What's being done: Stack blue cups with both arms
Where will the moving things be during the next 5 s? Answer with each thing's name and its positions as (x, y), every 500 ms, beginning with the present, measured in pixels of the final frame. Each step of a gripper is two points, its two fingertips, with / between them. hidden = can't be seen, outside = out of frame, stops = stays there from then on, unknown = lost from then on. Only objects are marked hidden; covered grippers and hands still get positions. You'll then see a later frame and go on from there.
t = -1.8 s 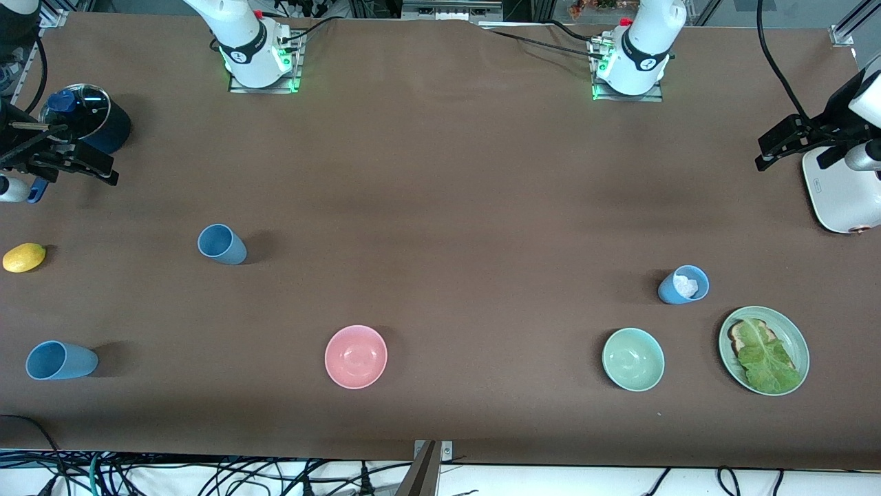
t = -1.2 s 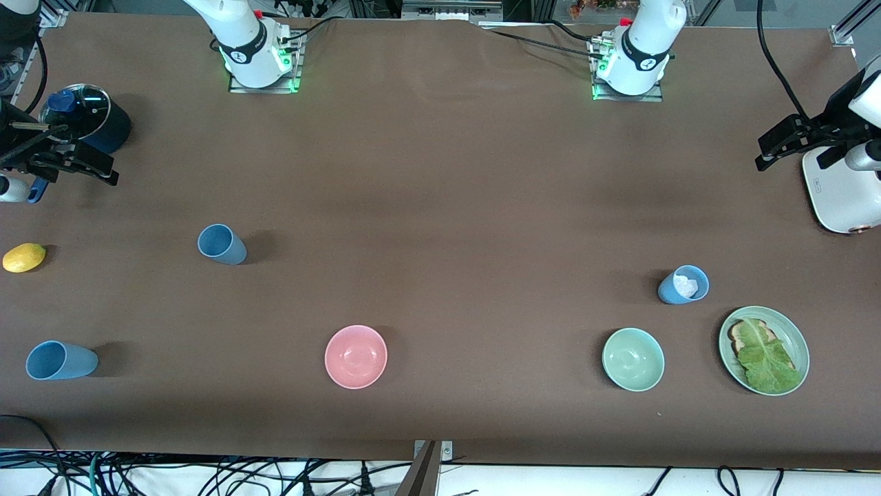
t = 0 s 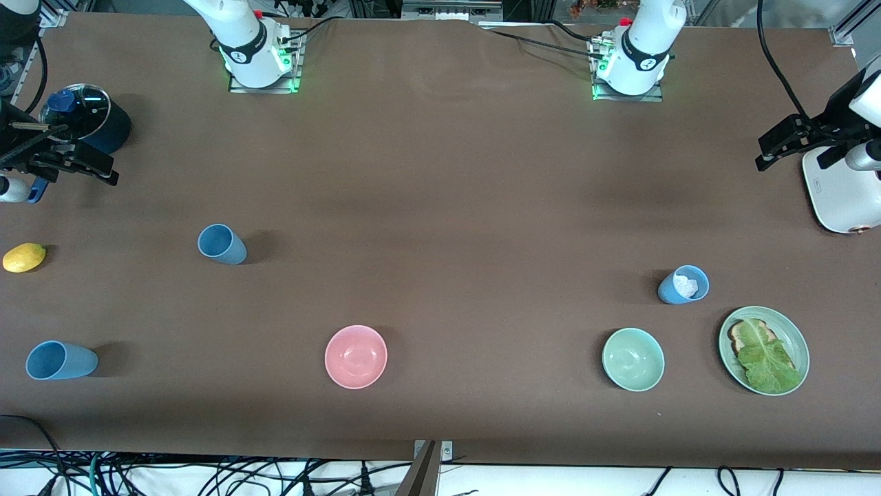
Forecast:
robot's left gripper: (760, 165)/(817, 163) (757, 179)/(812, 181) (764, 229)/(817, 232) (763, 273)/(814, 279) (743, 292)/(787, 297) (716, 293)/(755, 296) (710, 290)/(746, 291) (705, 291)/(740, 291) (698, 290)/(733, 290) (692, 290)/(726, 289) (689, 291)/(724, 290)

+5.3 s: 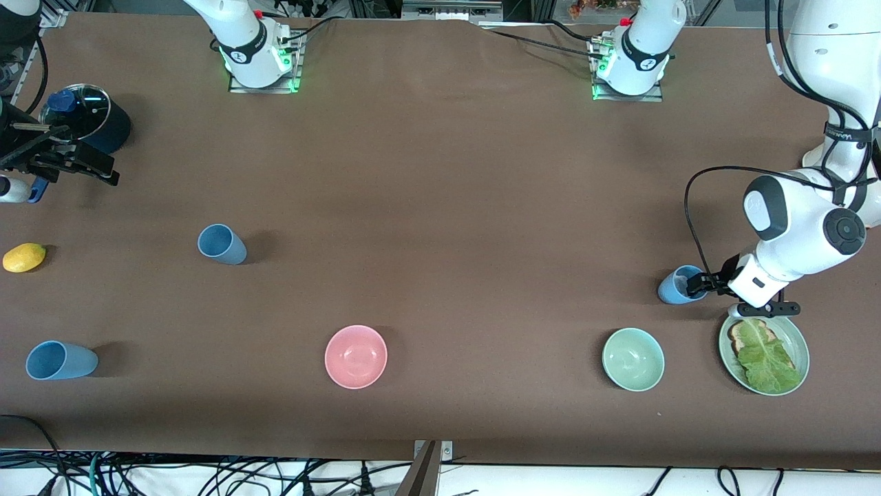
blue cup with white contents: (683, 285) (684, 287) (686, 289) (683, 284) (642, 274) (580, 254) (510, 230) (461, 227) (441, 236) (436, 239) (432, 238)
empty blue cup: (222, 245) (222, 245) (222, 245) (222, 245) (222, 245) (222, 245) (222, 245) (222, 245) (225, 246) (255, 241) (308, 231)
robot's left gripper: (689, 292)/(718, 291) (694, 293)/(696, 293) (697, 293)/(699, 293) (702, 286)/(704, 286) (661, 274)/(663, 274) (592, 252)/(594, 251) (521, 221)/(523, 220) (461, 215)/(463, 214) (453, 229)/(454, 228) (444, 230)/(445, 228) (444, 236)/(452, 230)
robot's right gripper: (59, 178)/(115, 181) (59, 178)/(115, 181) (59, 178)/(115, 181) (65, 183)/(120, 186) (108, 215)/(158, 217) (159, 253)/(201, 253) (172, 245)/(212, 245) (188, 245)/(213, 245) (204, 246)/(206, 246) (234, 240)/(236, 240) (287, 228)/(289, 229)

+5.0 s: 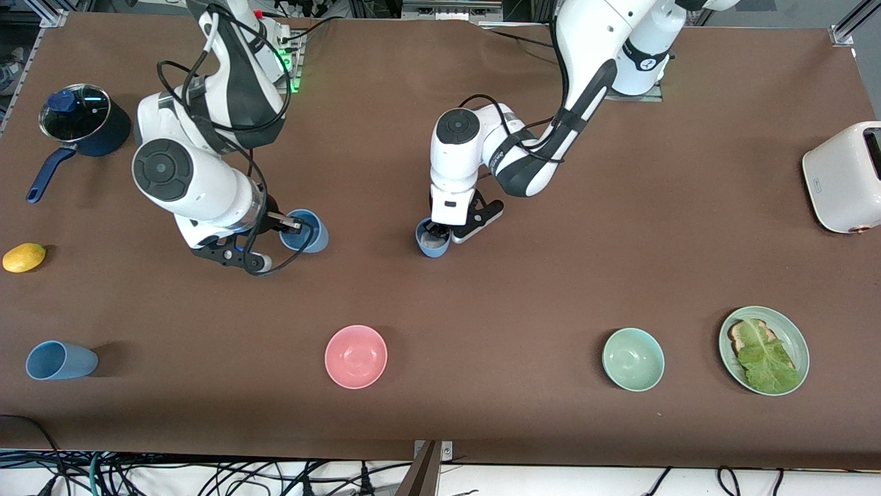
empty blue cup: (304, 231) (348, 230) (387, 230) (407, 226) (427, 222) (435, 222) stops
robot's left gripper: (444, 235)/(451, 230) (444, 243)/(464, 228) (455, 239)/(477, 220) (523, 249)/(551, 230) (611, 253)/(654, 239) (710, 248)/(763, 245) (764, 229)/(822, 232) (792, 207)/(854, 212) (782, 168)/(844, 174) (771, 157)/(832, 164) (751, 156)/(812, 165)
robot's right gripper: (285, 229)/(287, 229) (329, 226)/(331, 227) (368, 226)/(370, 226) (389, 224)/(390, 224) (412, 218)/(414, 218) (416, 215)/(418, 216) (414, 216)/(416, 216) (408, 216)/(421, 221) (387, 215)/(424, 231) (320, 224)/(363, 234) (229, 242)/(274, 252)

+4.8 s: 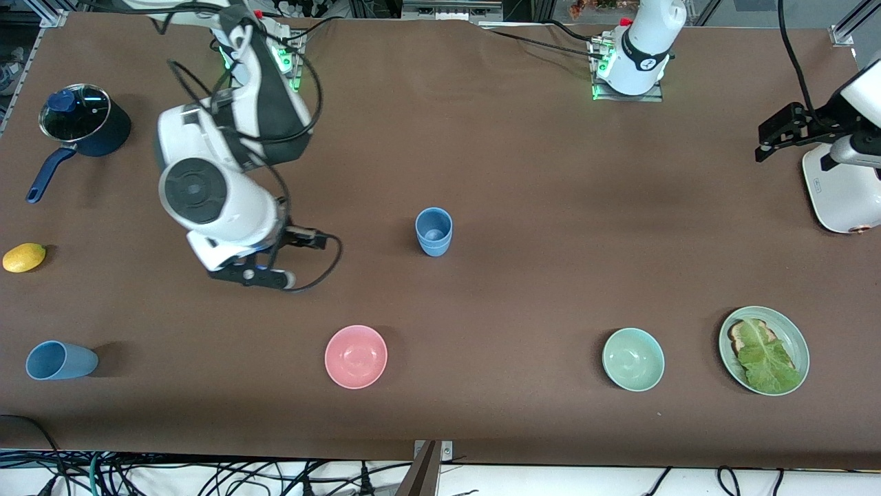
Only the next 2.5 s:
robot's right gripper: (266, 237)/(312, 245) (153, 240)/(201, 245) (90, 168)/(142, 174) (81, 156)/(134, 162) (85, 159)/(138, 165) (91, 165)/(144, 170)

